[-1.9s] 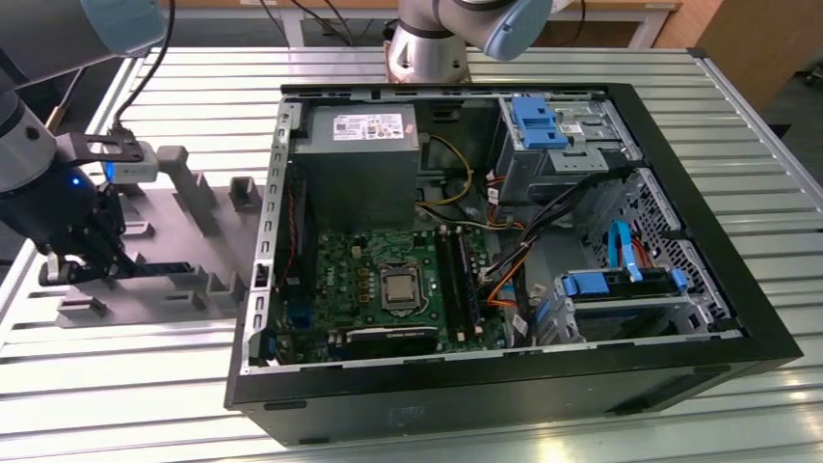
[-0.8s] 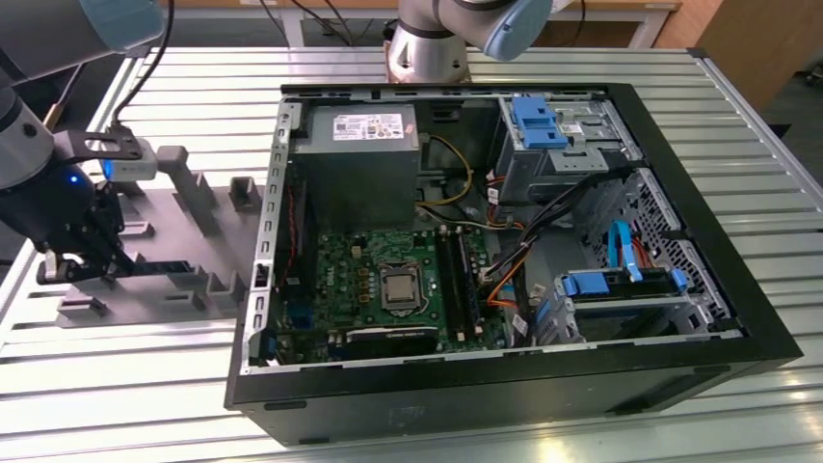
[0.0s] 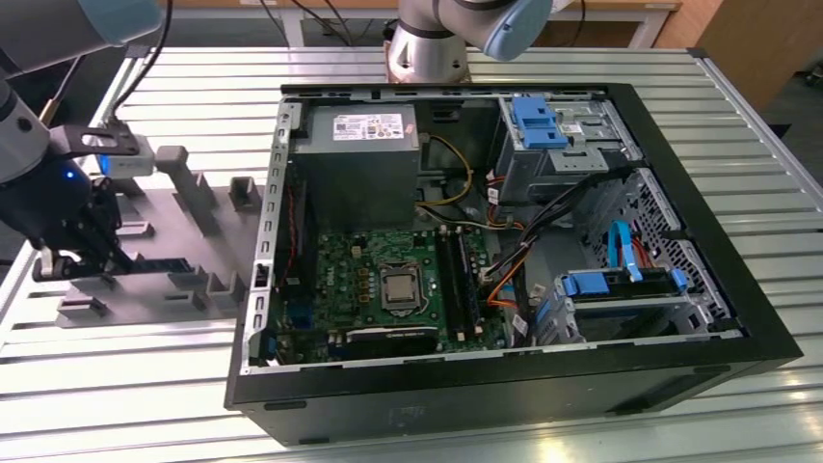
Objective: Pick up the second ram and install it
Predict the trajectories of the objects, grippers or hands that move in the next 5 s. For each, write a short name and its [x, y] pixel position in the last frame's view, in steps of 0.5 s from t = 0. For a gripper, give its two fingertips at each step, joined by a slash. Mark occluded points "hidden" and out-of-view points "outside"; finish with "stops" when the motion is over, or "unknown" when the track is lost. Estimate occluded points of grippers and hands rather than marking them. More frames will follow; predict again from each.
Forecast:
RAM stick: [126, 268] [124, 265] [122, 262] [120, 260] [118, 258] [116, 256] stops
gripper: [121, 282]/[120, 285] [119, 280]/[117, 283] [116, 278]/[115, 281] [113, 275]/[112, 279] [111, 273]/[110, 276] [109, 271]/[107, 274] stops

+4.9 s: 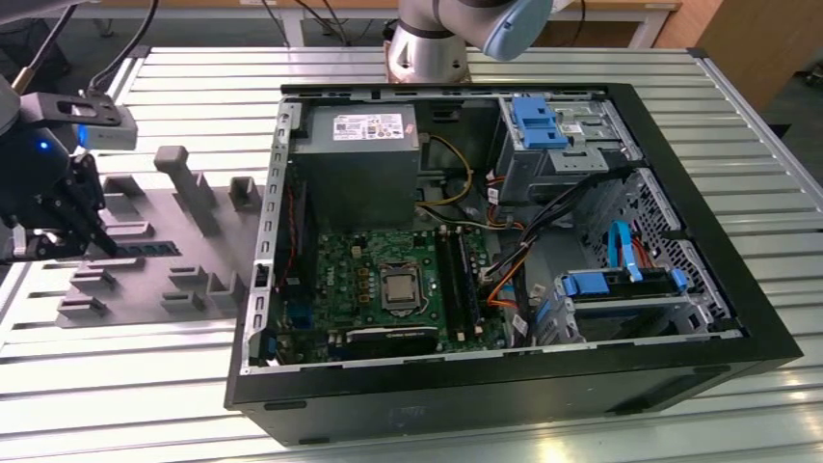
gripper: [104, 267]/[103, 270] [103, 266]/[102, 269] [102, 265]/[101, 268] [102, 264]/[100, 268] [101, 264]/[100, 267] [100, 263]/[99, 267] [99, 262]/[98, 266] [98, 261]/[96, 264] [96, 259]/[95, 263] [94, 257]/[93, 261] [90, 254]/[89, 258]

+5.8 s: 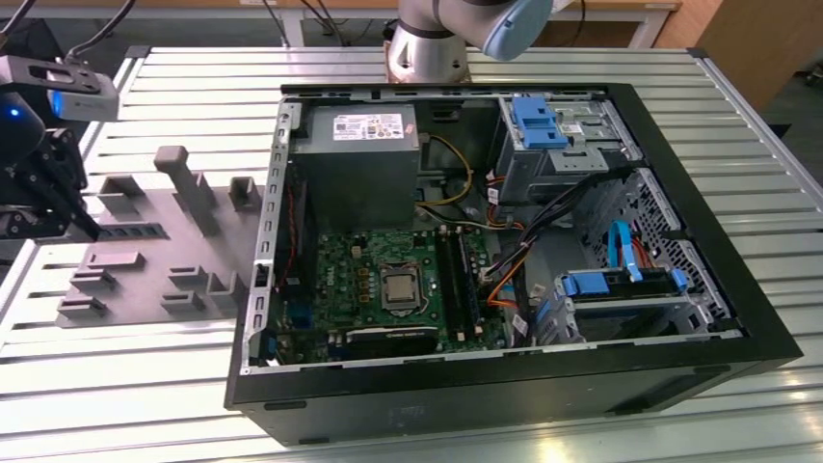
RAM stick: [99, 234] [97, 232] [95, 230] [93, 228] [90, 225] [87, 222] [85, 220] [82, 217] [79, 214] [77, 212] [73, 209]
gripper: [87, 251]/[85, 254] [85, 249]/[83, 252] [82, 247]/[81, 250] [80, 244]/[78, 248] [77, 242]/[75, 246] [75, 240]/[73, 243] [72, 237]/[70, 241] [69, 235]/[68, 239] [67, 233]/[65, 237] [65, 231]/[63, 234] [62, 228]/[60, 232]

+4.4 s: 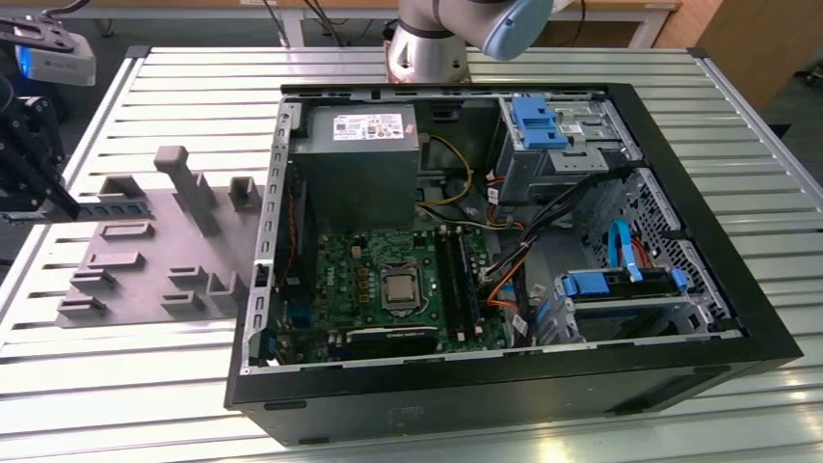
RAM stick: [77, 212] [74, 209] [71, 206] [68, 204] [64, 201] [61, 197] [57, 194] [54, 190] [51, 186] [48, 182] [45, 179]
gripper: [65, 231]/[63, 235] [62, 229]/[61, 232] [60, 226]/[58, 230] [56, 223]/[55, 227] [53, 221]/[52, 224] [50, 217]/[48, 221] [46, 214]/[44, 218] [42, 210]/[40, 214] [38, 207]/[36, 211] [35, 204]/[33, 207] [31, 200]/[29, 204]

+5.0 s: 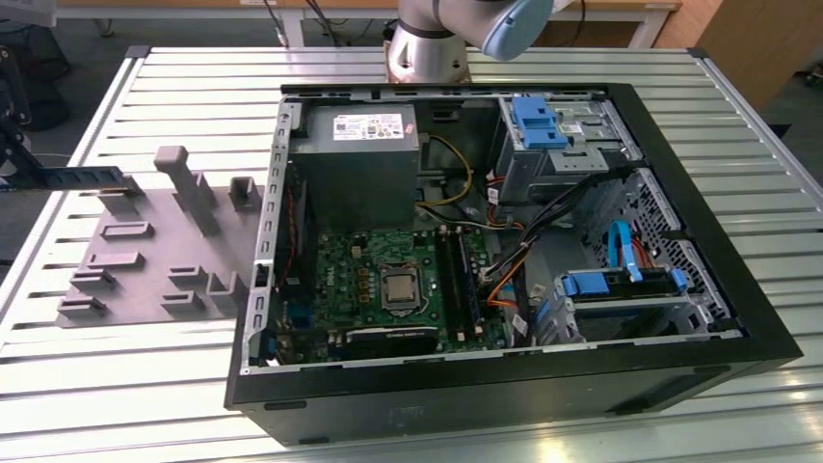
RAM stick: [45, 179] [42, 175] [39, 171] [36, 167] [33, 164] [31, 161] [30, 159] [31, 159] [35, 159] [40, 159] [45, 159]
gripper: [31, 200]/[29, 204] [27, 197]/[25, 201] [24, 194]/[22, 198] [21, 191]/[18, 195] [17, 188]/[15, 192] [14, 185]/[12, 188] [12, 183]/[10, 187] [13, 183]/[11, 187] [18, 183]/[16, 187] [23, 182]/[21, 186] [29, 182]/[27, 186]

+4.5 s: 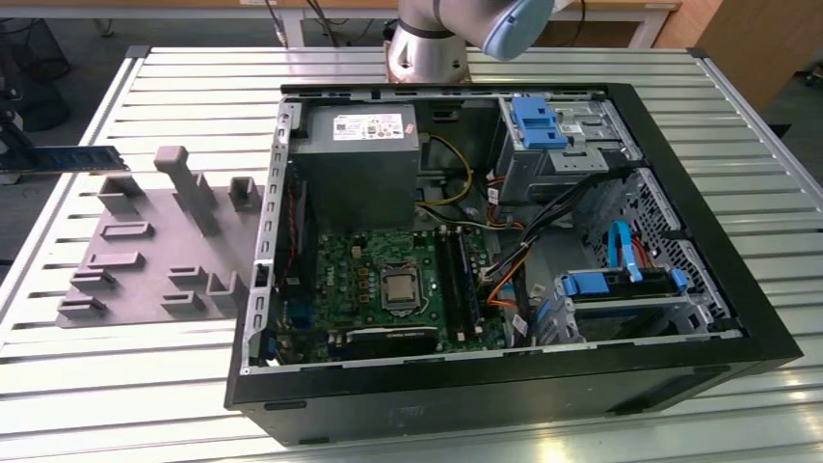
RAM stick: [40, 159] [45, 159] [50, 159] [55, 159] [59, 159] [64, 159] [66, 159] [66, 159] [68, 159] [73, 159] [77, 159]
gripper: [23, 182]/[21, 186] [29, 182]/[27, 186] [34, 182]/[32, 186] [40, 182]/[38, 185] [48, 181]/[46, 185] [50, 181]/[48, 185] [50, 181]/[48, 185] [51, 182]/[49, 186] [53, 182]/[51, 186] [54, 182]/[52, 186] [67, 181]/[66, 185]

